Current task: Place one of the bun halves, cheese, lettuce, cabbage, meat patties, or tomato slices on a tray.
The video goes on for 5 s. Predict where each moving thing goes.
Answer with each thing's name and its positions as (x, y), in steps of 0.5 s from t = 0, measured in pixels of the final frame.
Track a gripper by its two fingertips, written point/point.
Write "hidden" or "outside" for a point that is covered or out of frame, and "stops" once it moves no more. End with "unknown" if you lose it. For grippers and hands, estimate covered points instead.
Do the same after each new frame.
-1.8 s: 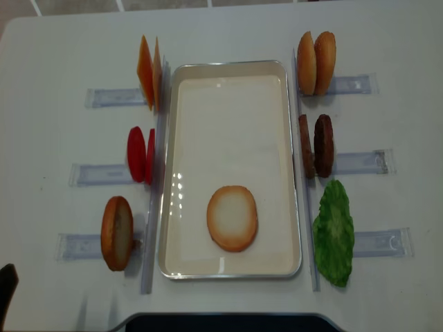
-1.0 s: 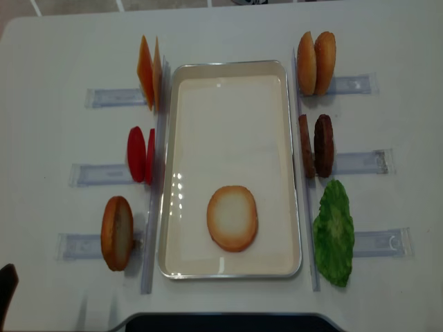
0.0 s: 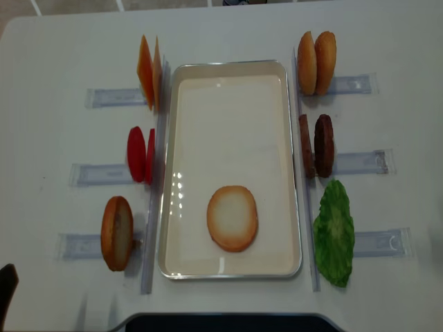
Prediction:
green lettuce leaf: (335, 231) (335, 231) (335, 231) (335, 231) (335, 231) (335, 231) (335, 231) (335, 231) (337, 231) (329, 217) (282, 200)
right gripper: outside outside outside outside (334, 220)/(356, 235) (325, 217)/(348, 233) (316, 213)/(341, 232) (318, 217)/(341, 233) (318, 213)/(327, 218) (309, 201)/(318, 205) (273, 188)/(281, 192)

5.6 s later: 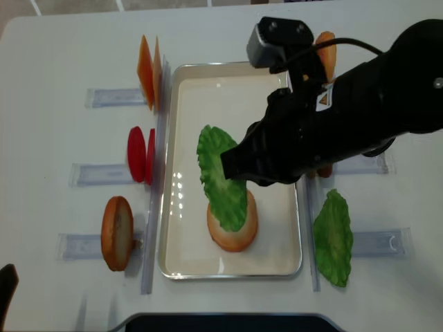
green lettuce leaf: (222, 178) (202, 201) (201, 207) (206, 211) (214, 211) (222, 211) (226, 211) (230, 214) stops
right gripper: (226, 172)/(233, 176) (207, 189)/(213, 194) (206, 196)/(212, 198) (214, 199)/(220, 201) (223, 199)/(228, 201) (231, 198)/(236, 201) (232, 200)/(249, 199) (234, 196)/(257, 196) (263, 175)/(286, 181) (337, 142)/(355, 160) (392, 120)/(404, 149)

